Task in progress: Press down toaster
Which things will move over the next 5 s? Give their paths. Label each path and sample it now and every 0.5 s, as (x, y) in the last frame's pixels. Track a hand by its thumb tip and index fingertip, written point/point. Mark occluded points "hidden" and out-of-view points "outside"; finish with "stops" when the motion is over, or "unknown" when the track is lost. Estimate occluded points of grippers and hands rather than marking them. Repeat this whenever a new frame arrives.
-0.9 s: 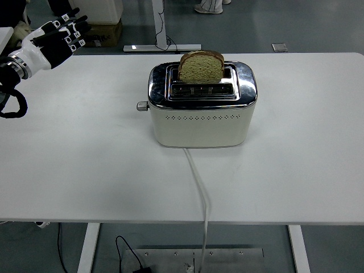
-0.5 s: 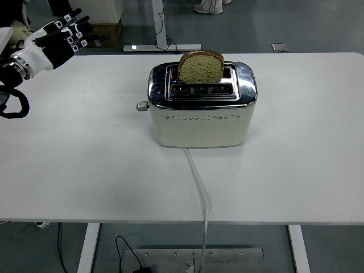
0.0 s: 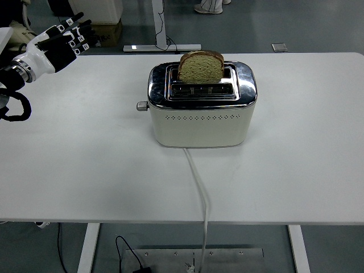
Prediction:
black and white robot hand: (71, 38)/(83, 14) (77, 41)/(89, 17) (79, 43)/(92, 19) (88, 48)/(104, 18) (108, 88)/(116, 46) (83, 104)/(102, 57) (85, 107)/(107, 61) (92, 117)/(117, 72) (103, 132)/(132, 89) (109, 134)/(138, 93) (111, 138)/(140, 97)

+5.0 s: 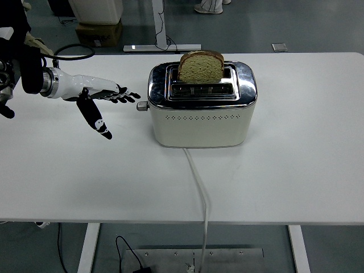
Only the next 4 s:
slice of bread: (201, 73) (201, 73) (201, 75) (201, 80) (201, 85) (204, 79) (203, 74) stops
silver toaster lever: (142, 106) (142, 106) (143, 108) (144, 113) (145, 117) (144, 111) (142, 107) stops
black and white robot hand: (111, 138)/(140, 97) (111, 142)/(140, 102) (112, 145)/(141, 107) (117, 150)/(145, 112) (118, 155)/(144, 117) (114, 158)/(139, 121) (95, 149)/(119, 111) (100, 80)/(117, 35) outside

